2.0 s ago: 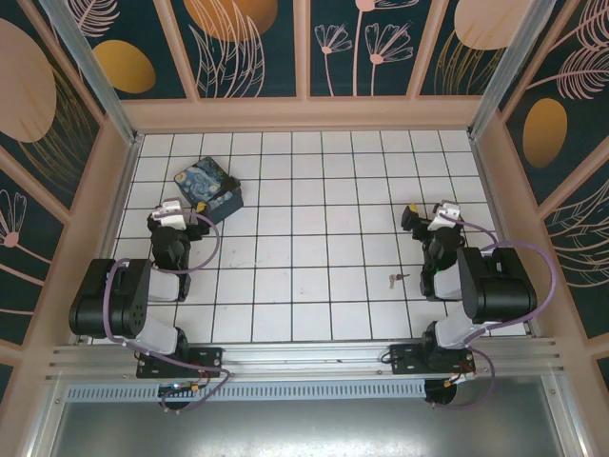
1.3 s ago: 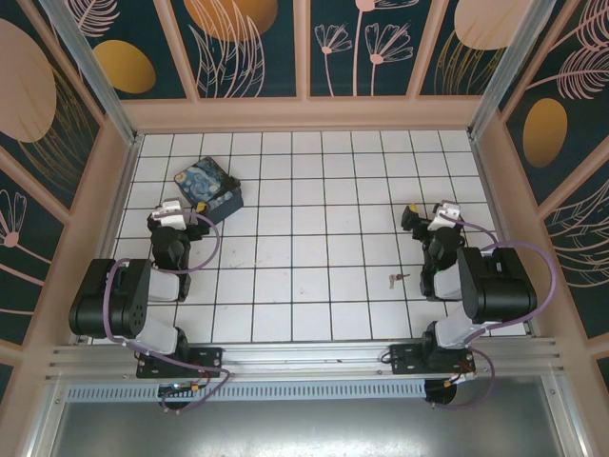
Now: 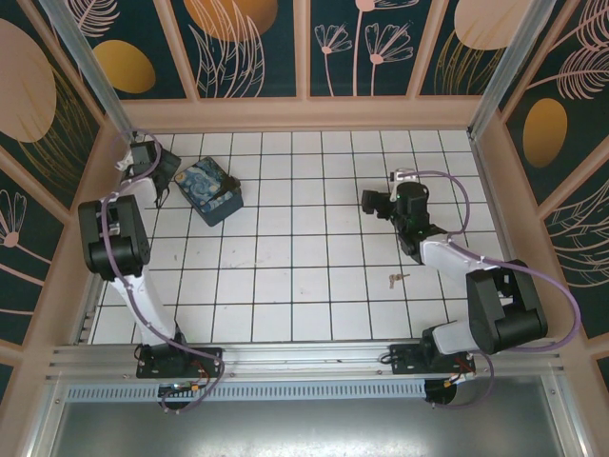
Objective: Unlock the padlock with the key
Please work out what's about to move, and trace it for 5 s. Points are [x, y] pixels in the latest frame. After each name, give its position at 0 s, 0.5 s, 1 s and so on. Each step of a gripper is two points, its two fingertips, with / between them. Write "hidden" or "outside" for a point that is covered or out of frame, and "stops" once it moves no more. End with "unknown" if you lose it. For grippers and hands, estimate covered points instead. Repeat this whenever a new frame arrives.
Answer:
blue Starry Night tin box: [208, 191] [240, 184] [288, 207] [295, 223] [301, 218] [307, 212] stops
small black padlock: [235, 183] [265, 187] [303, 227] [304, 246] stops
robot's left gripper: [153, 186]/[168, 161] [218, 151]/[236, 137] [305, 166]/[323, 162] [254, 179]/[276, 170] [262, 231]/[285, 221] [268, 208]/[291, 198] [211, 201]/[245, 195] [256, 219]/[286, 221] [261, 213]/[291, 215] [262, 213]/[291, 216] [273, 219]/[300, 222]
robot's right gripper: [370, 192]/[401, 193] [367, 192]/[399, 192] [369, 197]/[401, 198] [358, 206]/[386, 209] [333, 206]/[358, 208] [383, 211]/[404, 224] [404, 261]/[416, 276] [393, 271]/[403, 283] [397, 274]/[405, 284] [400, 279]/[404, 284] [403, 268]/[403, 268]

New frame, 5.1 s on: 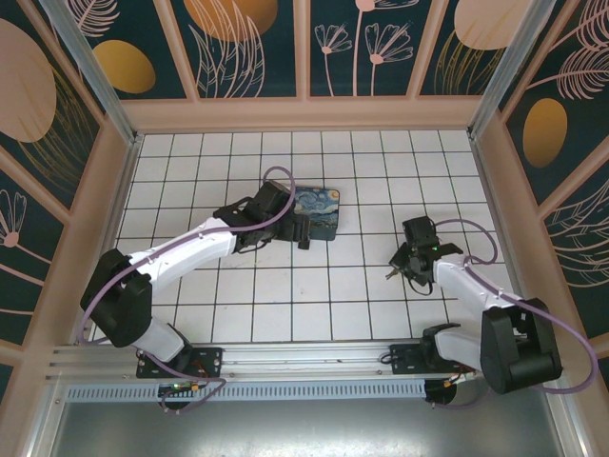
small metal keys on a ring: [394, 272] [393, 267] [393, 267] [393, 267] [394, 268] [393, 268] [373, 253] [345, 234] [332, 232] [326, 231] [324, 230]
robot's left gripper: [275, 222]/[302, 225] [308, 224]/[328, 225] [304, 223]/[325, 223] [303, 222]/[324, 223] [303, 224]/[324, 225] [305, 223]/[325, 224] [316, 233]/[331, 232] [325, 242]/[332, 238] [323, 239]/[329, 235] [320, 237]/[325, 233] [320, 233]/[323, 230]
robot's right gripper: [403, 266]/[404, 266] [380, 229]/[381, 229] [391, 257]/[402, 263] [394, 264]/[404, 269] [393, 264]/[404, 268] [397, 264]/[399, 264] [373, 243]/[373, 243] [342, 223]/[342, 223] [333, 225]/[334, 225] [330, 224]/[330, 225] [327, 223]/[328, 223]

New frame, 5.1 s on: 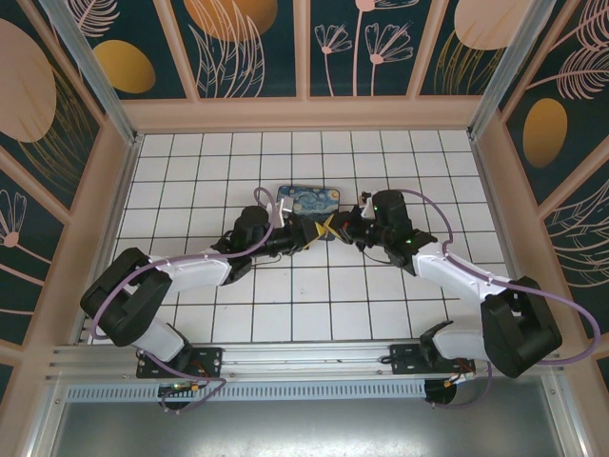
small metal keys on a ring: [324, 229] [319, 231] [318, 231] [317, 231] [319, 234] [321, 245] [322, 252] [320, 254] [319, 251] [318, 245] [317, 240]
robot's left gripper: [320, 233]/[323, 230] [317, 232]/[319, 230] [316, 232]/[318, 230] [316, 232]/[316, 232] [315, 235]/[315, 235] [314, 248]/[314, 248] [316, 252]/[316, 252] [316, 251]/[316, 251] [310, 240]/[315, 243] [310, 234]/[318, 235] [302, 229]/[310, 229]
robot's right gripper: [327, 224]/[327, 224] [321, 227]/[322, 227] [320, 225]/[321, 225] [320, 225]/[320, 225] [350, 216]/[357, 224] [331, 234]/[334, 232] [323, 247]/[325, 244] [320, 248]/[320, 248] [323, 253]/[323, 253] [324, 238]/[324, 238] [323, 236]/[323, 236]

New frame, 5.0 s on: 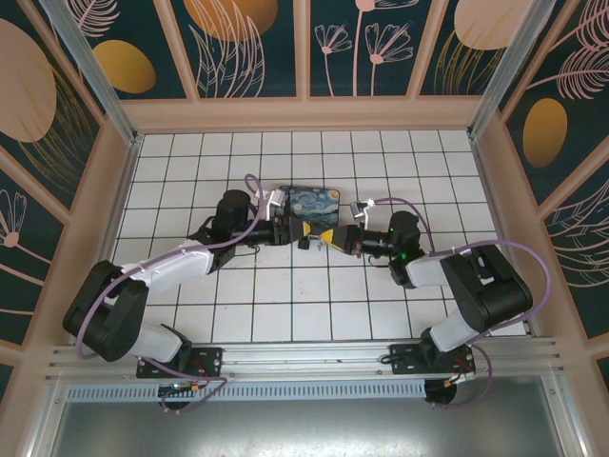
small metal keys on a ring: [317, 240] [312, 236] [308, 233] [305, 232] [305, 234] [305, 234] [309, 235] [309, 236] stops
robot's right gripper: [323, 236]/[323, 236] [315, 232]/[315, 232] [313, 227]/[313, 227] [309, 227]/[309, 227] [309, 230]/[309, 230] [309, 231]/[309, 231] [319, 227]/[322, 229] [312, 231]/[314, 231] [310, 232]/[311, 232] [310, 236]/[310, 236] [309, 237]/[309, 237]

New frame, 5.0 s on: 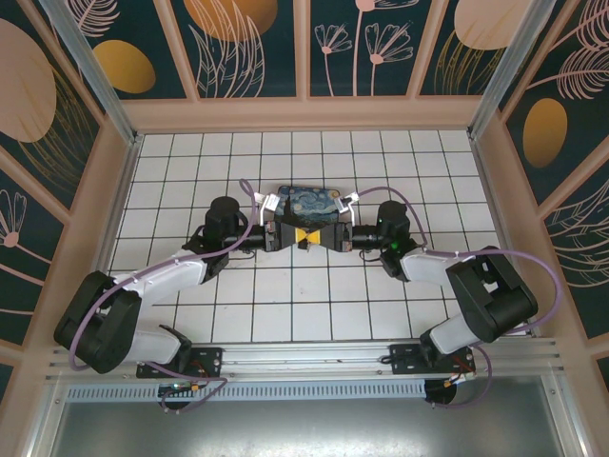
small black padlock: [304, 241] [304, 241] hidden hidden hidden hidden hidden hidden [318, 233] stops
small metal keys on a ring: [306, 240] [314, 244] [331, 242] [349, 241] [356, 241] [357, 242] [352, 246] [347, 251] [340, 249] [331, 240] [327, 241]
robot's left gripper: [305, 234]/[305, 234] [288, 228]/[300, 227] [289, 253]/[308, 252] [289, 245]/[310, 244] [299, 243]/[310, 244] [304, 247]/[312, 247] [310, 255]/[318, 255] [318, 250]/[325, 248] [317, 237]/[323, 232] stops
robot's right gripper: [309, 237]/[309, 237] [319, 241]/[319, 241] [343, 237]/[344, 237] [359, 240]/[359, 240] [360, 239]/[360, 240] [360, 242]/[360, 242] [361, 243]/[361, 243] [360, 247]/[361, 247] [343, 251]/[344, 251] [336, 243]/[336, 243] [332, 243]/[332, 244]

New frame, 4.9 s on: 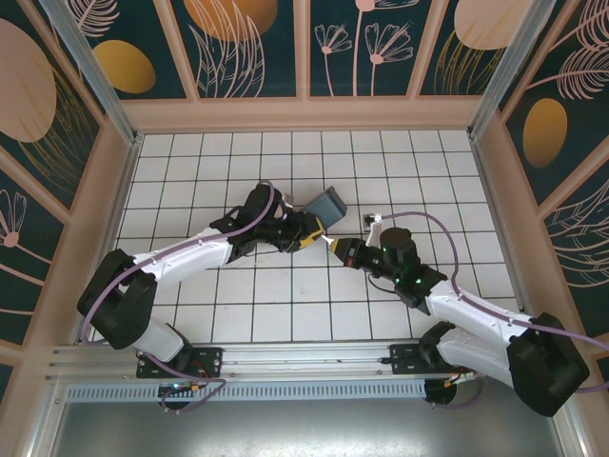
blue Starry Night tin box: [319, 214] [318, 213] [316, 212] [315, 212] [314, 211] [312, 210] stops
small metal keys on a ring: [327, 241] [325, 241] [323, 241] [323, 240] [322, 239] [320, 238] [320, 238] [318, 238] [317, 239] [314, 240] [315, 245]
robot's right gripper: [333, 244]/[333, 244] [331, 245]/[331, 245] [329, 245]/[329, 245] [328, 243]/[328, 243] [328, 241]/[328, 241] [326, 240]/[326, 240] [324, 239]/[324, 239] [323, 239]/[323, 239] [321, 240]/[321, 240] [317, 242]/[317, 242] [317, 244]/[317, 243]

